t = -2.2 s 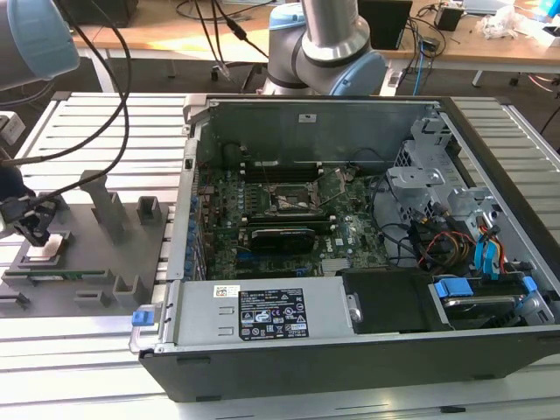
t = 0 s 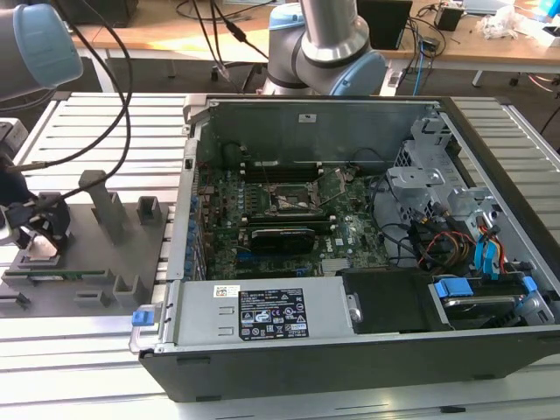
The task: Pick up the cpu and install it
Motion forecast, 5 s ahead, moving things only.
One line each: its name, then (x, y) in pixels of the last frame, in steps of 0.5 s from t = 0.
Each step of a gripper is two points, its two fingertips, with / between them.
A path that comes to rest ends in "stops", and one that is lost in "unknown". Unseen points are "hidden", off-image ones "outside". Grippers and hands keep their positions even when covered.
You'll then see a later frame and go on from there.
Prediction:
square silver CPU: (44, 248) (44, 248) (43, 248) (42, 248) (36, 241) (31, 236) (29, 233) (26, 230) (25, 228) stops
gripper: (62, 245)/(28, 245) (62, 247)/(29, 247) (62, 248)/(30, 248) (63, 249)/(30, 249) (57, 244)/(27, 243) (53, 238)/(23, 238) (52, 236)/(21, 236) (49, 233)/(18, 232) (47, 230)/(16, 229) stops

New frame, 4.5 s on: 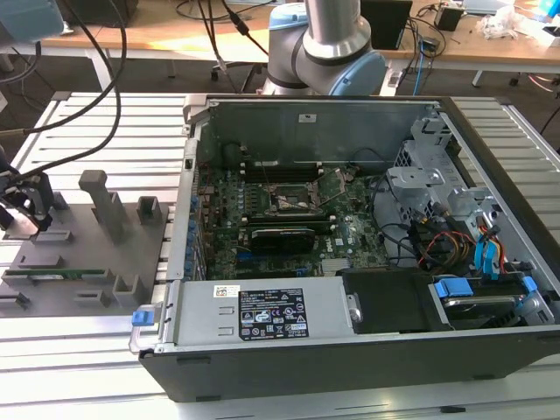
square silver CPU: (23, 227) (22, 226) (22, 226) (22, 226) (20, 224) (17, 220) (12, 215) (7, 208) (1, 200) hidden hidden
gripper: (45, 228)/(14, 227) (45, 227)/(13, 226) (45, 226)/(13, 226) (44, 226)/(13, 226) (44, 226)/(12, 226) (41, 222)/(9, 222) (38, 217)/(5, 217) (32, 209)/outside (27, 202)/outside (20, 192)/outside (15, 185)/outside

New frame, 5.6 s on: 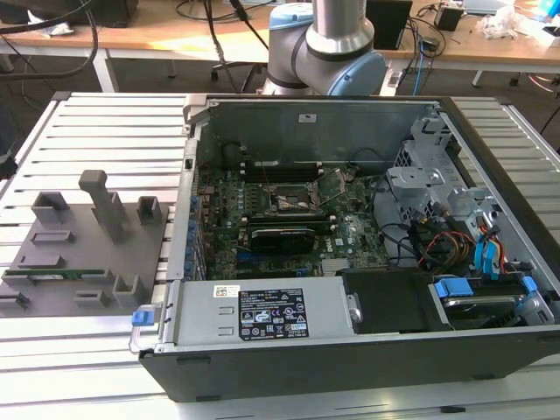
square silver CPU: hidden hidden hidden hidden hidden hidden hidden hidden (4, 130) (21, 130) (39, 130)
gripper: (10, 177)/outside (3, 167)/outside outside outside outside outside outside (17, 135)/outside (33, 135)/outside (50, 135)/(9, 134) (67, 135)/(26, 134)

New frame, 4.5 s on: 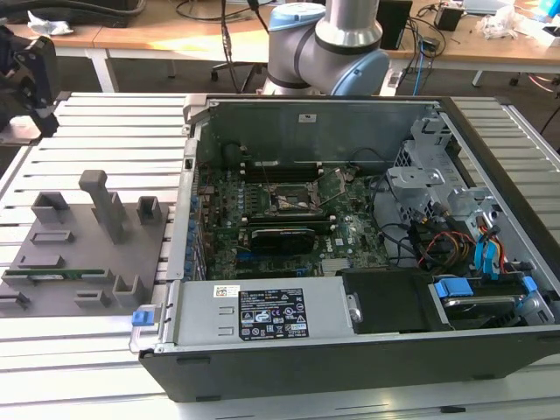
square silver CPU: (21, 130) (39, 130) (57, 130) (76, 130) (96, 130) (117, 130) (135, 130) (150, 130) (169, 130) (188, 130) (202, 129)
gripper: (50, 135)/(9, 134) (67, 135)/(26, 134) (85, 135)/(45, 134) (104, 135)/(64, 134) (123, 135)/(83, 134) (142, 135)/(103, 134) (158, 135)/(118, 134) (174, 135)/(135, 134) (190, 135)/(151, 134) (208, 135)/(170, 134) (226, 135)/(188, 134)

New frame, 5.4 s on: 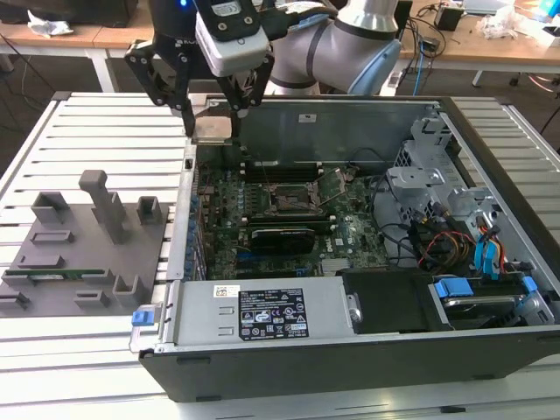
square silver CPU: (213, 129) (221, 129) (228, 129) (237, 129) (251, 129) (262, 129) (271, 129) (281, 129) (287, 129) (286, 134) (280, 141)
gripper: (233, 135)/(194, 134) (242, 135)/(203, 134) (248, 134)/(210, 134) (258, 134)/(220, 134) (268, 134)/(230, 134) (281, 134)/(243, 134) (290, 134)/(253, 134) (300, 134)/(262, 134) (308, 134)/(270, 134) (307, 138)/(270, 137) (299, 147)/(262, 147)

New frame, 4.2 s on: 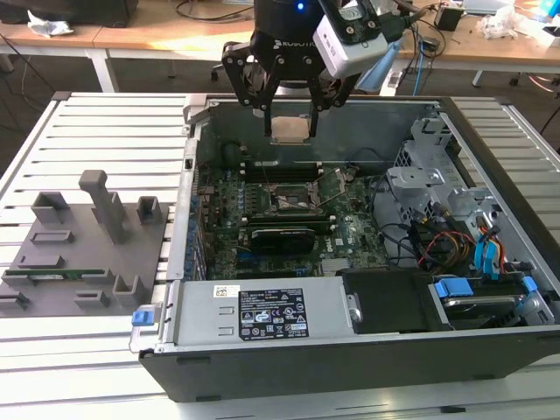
square silver CPU: (290, 129) (284, 137) (278, 144) (274, 151) (277, 156) (281, 155) (286, 155) (290, 156) stops
gripper: (308, 134)/(270, 134) (306, 141)/(269, 141) (296, 150)/(260, 149) (288, 156)/(252, 156) (292, 160)/(258, 160) (297, 159)/(264, 159) (303, 157)/(271, 157) (304, 161)/(274, 160) stops

